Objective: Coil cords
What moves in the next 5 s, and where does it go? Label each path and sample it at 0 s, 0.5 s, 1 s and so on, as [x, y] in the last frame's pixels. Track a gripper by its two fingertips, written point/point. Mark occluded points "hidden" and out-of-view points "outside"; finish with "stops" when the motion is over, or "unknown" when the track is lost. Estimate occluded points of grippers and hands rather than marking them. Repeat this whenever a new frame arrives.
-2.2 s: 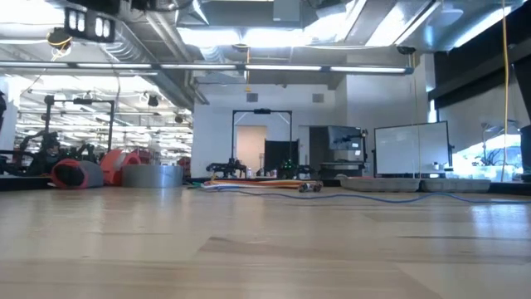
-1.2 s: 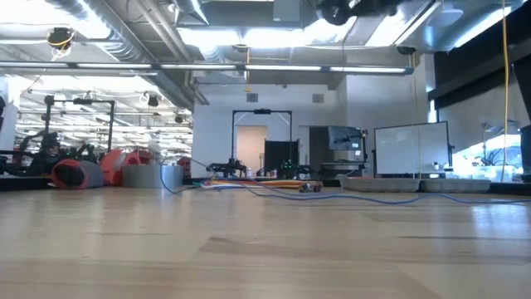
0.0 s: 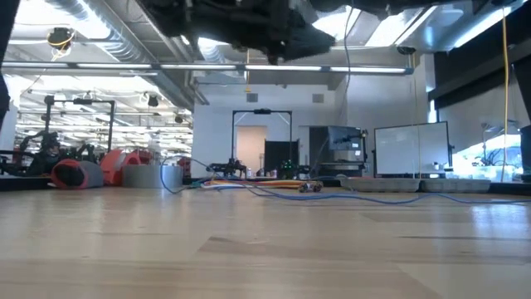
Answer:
black spool of blue wire: [327, 1] [327, 1] [323, 3] [324, 26] [311, 68] [305, 58] [319, 5] [321, 1] stops
blue wire: [320, 170] [320, 170] [317, 174] [307, 170] [306, 175] [311, 175] [312, 171] stops
robot's left gripper: [330, 49]/[334, 44] [350, 67]/[355, 64] [339, 93]/[339, 93] [268, 79]/[268, 79] [289, 36]/[289, 36] [333, 56]/[333, 55] [331, 59]/[331, 59] [330, 66]/[330, 66] [331, 42]/[336, 38] [326, 38]/[332, 35] [321, 67]/[327, 66]
robot's right gripper: outside outside [337, 1]/[337, 1] [338, 34]/[338, 34] [327, 70]/[327, 70] [318, 62]/[318, 61] [322, 5]/[322, 5] outside outside stops

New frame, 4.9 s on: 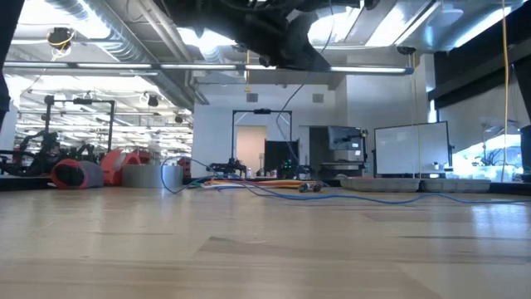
black spool of blue wire: [318, 1] [317, 1] [315, 1] [312, 4] [307, 11] [302, 19] [301, 13] [309, 3] [319, 1] [323, 1] [324, 1]
blue wire: [309, 169] [307, 169] [299, 168] [293, 168] [293, 169] [292, 170] [292, 170] [294, 169] [296, 169] stops
robot's left gripper: [321, 68]/[327, 67] [314, 81]/[314, 81] [283, 90]/[283, 90] [246, 86]/[246, 86] [257, 47]/[257, 47] [299, 35]/[299, 35] [304, 102]/[304, 102] [289, 115]/[289, 115] [288, 86]/[292, 84] [263, 72]/[266, 68] [312, 49]/[319, 45]
robot's right gripper: [320, 1]/[320, 1] outside outside [327, 26]/[327, 26] [328, 62]/[328, 62] [317, 36]/[317, 36] [321, 6]/[321, 6] outside outside stops

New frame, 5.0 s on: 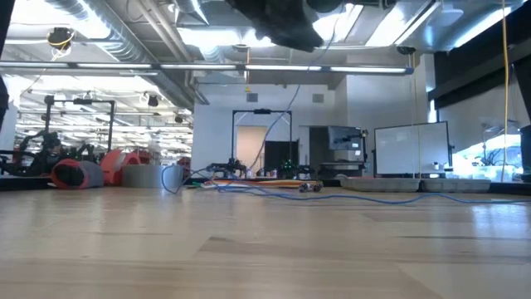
black spool of blue wire: [324, 1] [324, 1] [324, 1] [324, 16] [324, 66] [298, 62] [303, 19] [317, 3] [322, 1] stops
robot's left gripper: [312, 49]/[319, 45] [329, 55]/[336, 51] [332, 56]/[332, 56] [290, 67]/[290, 67] [295, 43]/[295, 43] [321, 39]/[321, 39] [324, 48]/[324, 48] [323, 52]/[323, 52] [322, 55]/[323, 55] [322, 56]/[322, 56] [311, 76]/[311, 76]
robot's right gripper: [338, 1]/[338, 1] [338, 1]/[338, 1] [338, 2]/[338, 2] [343, 21]/[343, 21] [340, 72]/[340, 72] [312, 72]/[312, 72] [310, 20]/[310, 20] outside outside outside outside

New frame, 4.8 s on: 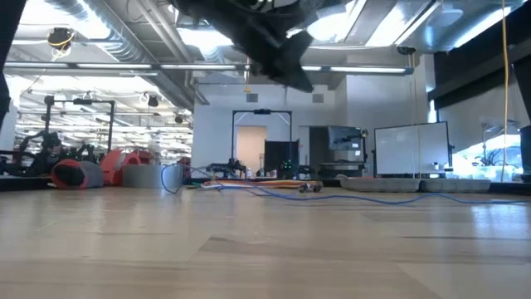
black spool of blue wire: [324, 1] [329, 1] hidden hidden [335, 22] [328, 35] hidden hidden [334, 7] stops
robot's left gripper: [311, 84]/[311, 84] [314, 74]/[314, 74] [285, 76]/[290, 75] [288, 25]/[294, 21] [279, 48]/[284, 44] [278, 48]/[284, 44] [248, 87]/[253, 85] [290, 49]/[296, 44] [324, 75]/[332, 71] [333, 88]/[340, 84] [317, 100]/[318, 100]
robot's right gripper: outside outside outside [357, 10]/[357, 10] [353, 25]/[353, 25] [343, 41]/[343, 41] outside [367, 2]/[367, 2] [348, 17]/[348, 17] stops

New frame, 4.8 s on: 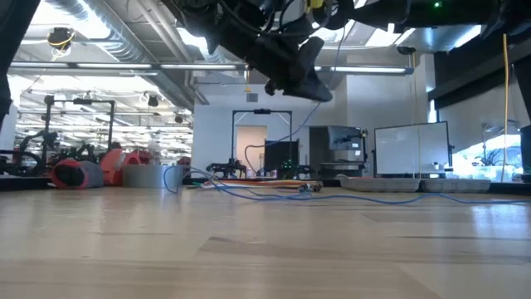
black spool of blue wire: [334, 9] [332, 11] [324, 33] [320, 34] [322, 20] [330, 1] hidden hidden [325, 23] [319, 34] [321, 42]
robot's left gripper: [327, 99]/[328, 99] [287, 52]/[287, 52] outside [340, 25]/[340, 25] [342, 50]/[343, 50] [341, 55]/[341, 55] [337, 63]/[338, 63] [300, 27]/[300, 27] outside [325, 12]/[325, 11] [337, 31]/[337, 31]
robot's right gripper: [348, 16]/[348, 16] [347, 20]/[347, 20] [337, 45]/[337, 45] [335, 42]/[335, 42] [338, 22]/[338, 22] outside outside outside [339, 36]/[339, 36] [329, 43]/[329, 43] [329, 38]/[329, 38]

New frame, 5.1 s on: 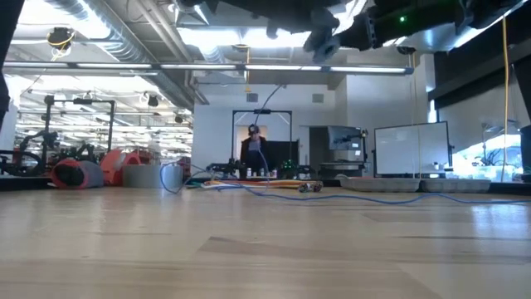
black spool of blue wire: [322, 44] [365, 168] [372, 190] [370, 190] [370, 190] [370, 190] [370, 190] [370, 190] [370, 190] [370, 190] [361, 184]
blue wire: [296, 170] [296, 175] [297, 179] [303, 190] stops
robot's left gripper: [335, 25]/[335, 25] [317, 64]/[317, 64] [312, 76]/[313, 76] [309, 75]/[315, 74] [317, 70]/[324, 67] [333, 66]/[339, 59] [334, 19]/[339, 12] [332, 6]/outside [314, 98]/[316, 95] [328, 136]/[330, 136] [330, 162]/[333, 163]
robot's right gripper: [329, 44]/[329, 44] [347, 101]/[347, 101] [375, 123]/[369, 128] [375, 135]/[369, 137] [375, 135]/[369, 137] [375, 134]/[369, 137] [375, 134]/[369, 137] [375, 135]/[369, 137] [344, 92]/[340, 99] [400, 154]/[381, 145] [386, 184]/[371, 166]

